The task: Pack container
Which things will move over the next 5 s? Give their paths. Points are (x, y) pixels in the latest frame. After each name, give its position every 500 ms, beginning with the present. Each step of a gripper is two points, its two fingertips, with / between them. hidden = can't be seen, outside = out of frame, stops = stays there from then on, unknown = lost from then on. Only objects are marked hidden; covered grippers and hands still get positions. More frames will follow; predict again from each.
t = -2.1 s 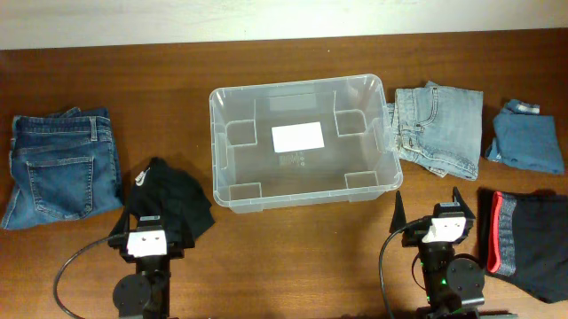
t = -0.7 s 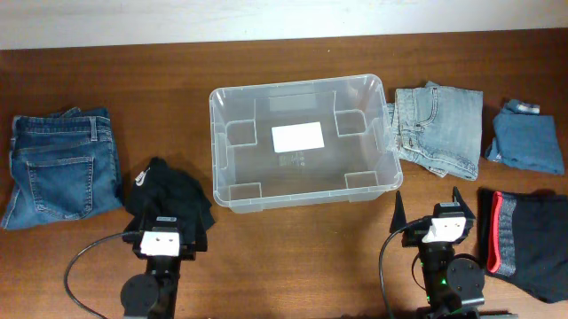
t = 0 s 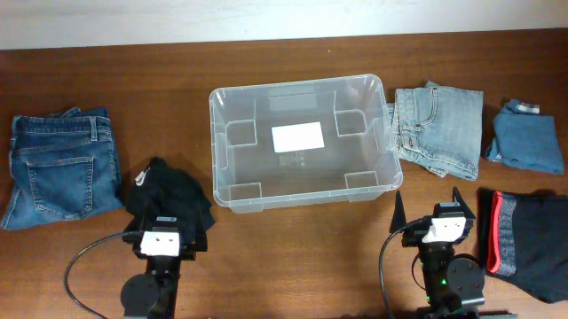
robot's right gripper: (400, 193)/(448, 190) (400, 193)/(448, 190) (401, 187)/(451, 183) (435, 159)/(499, 152) (432, 107)/(493, 99) (460, 101)/(506, 108) (455, 128)/(492, 142) (452, 144)/(488, 160) (446, 143)/(479, 162) (449, 152)/(464, 163) (455, 156)/(456, 157)

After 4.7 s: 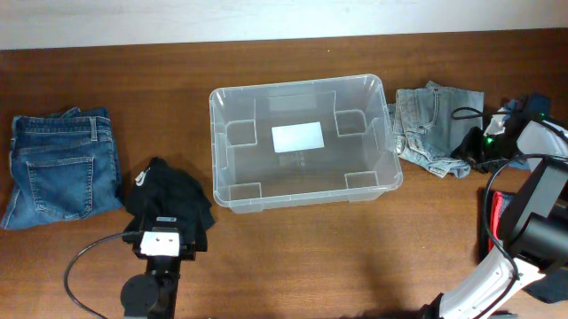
light blue folded jeans: (438, 129) (437, 129) (454, 119) (479, 103) (452, 64) (394, 57) (350, 67) (332, 80) (350, 90) (369, 109) (338, 112)
robot's right gripper: (453, 155)/(459, 160) (456, 156)/(457, 157) (481, 126)/(482, 126) (501, 95)/(502, 96) (467, 53)/(469, 53) (405, 46)/(407, 46) (365, 57)/(367, 57) (339, 70)/(341, 70) (351, 78)/(353, 78) (402, 119)/(405, 119) (340, 101)/(343, 101)

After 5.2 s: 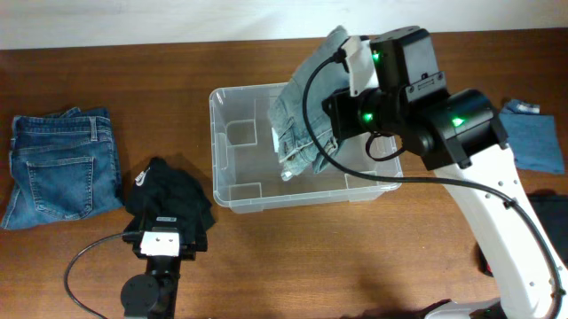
light blue folded jeans: (314, 106) (293, 116) (307, 133) (304, 128) (304, 128) (314, 129) (319, 131) (323, 134) (324, 138) (326, 143) (325, 143)
robot's right gripper: (324, 106)/(326, 105) (302, 119)/(304, 118) (312, 132)/(313, 131) (311, 133)/(313, 132) (314, 133)/(316, 133) (330, 137)/(342, 134) (350, 135)/(362, 131) (369, 149)/(369, 149) (365, 177)/(366, 177) (350, 145)/(350, 145) (358, 142)/(358, 142)

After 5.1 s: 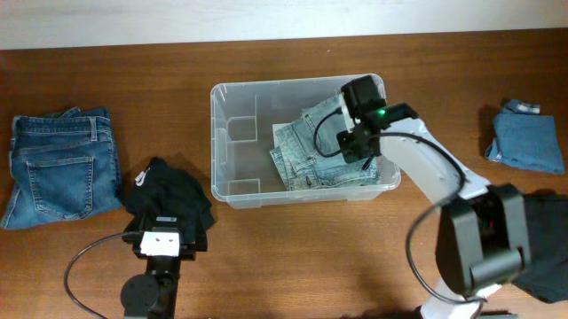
small blue folded garment: (525, 138) (525, 138) (525, 138) (525, 138) (525, 138) (525, 138) (525, 138) (524, 137) (523, 137) (520, 132) (515, 124)
robot's right gripper: (358, 148)/(358, 148) (358, 154)/(358, 154) (368, 146)/(368, 146) (360, 168)/(361, 168) (356, 174)/(357, 174) (387, 86)/(393, 86) (514, 88)/(562, 109) (499, 121)/(538, 138) (510, 115)/(551, 129) (489, 144)/(524, 155) (508, 151)/(510, 152)

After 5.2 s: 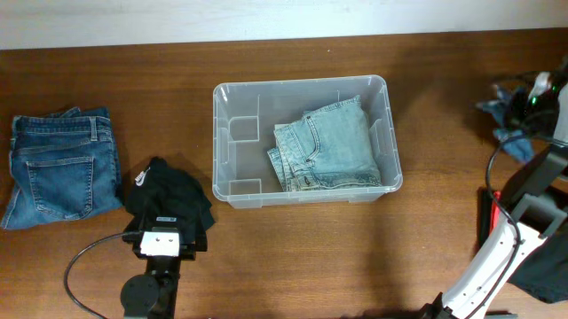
small blue folded garment: (513, 121) (458, 53) (341, 63) (285, 86) (259, 116) (255, 126) (257, 132) stops
robot's right gripper: (505, 126)/(507, 127) (440, 61)/(443, 61) (320, 75)/(322, 75) (269, 108)/(271, 108) (254, 129)/(256, 129) (234, 130)/(265, 126) (230, 134)/(261, 127) (241, 117)/(246, 115) (245, 108)/(245, 108) (242, 119)/(242, 118) (245, 126)/(246, 126)

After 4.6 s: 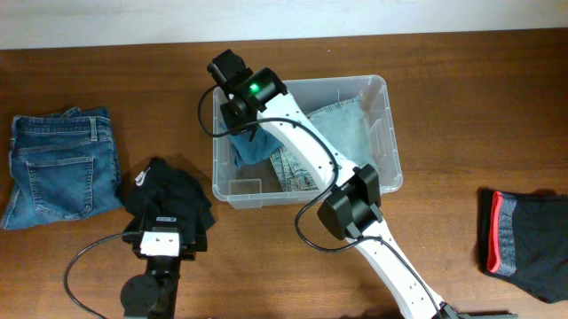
robot's right gripper: (242, 121)/(242, 121) (249, 127)/(249, 127) (257, 125)/(257, 125) (253, 151)/(253, 151) (250, 153)/(250, 153) (237, 135)/(237, 135) (235, 156)/(245, 151) (300, 102)/(323, 95) (439, 116)/(467, 124) (477, 186)/(506, 202) (481, 205)/(512, 220)

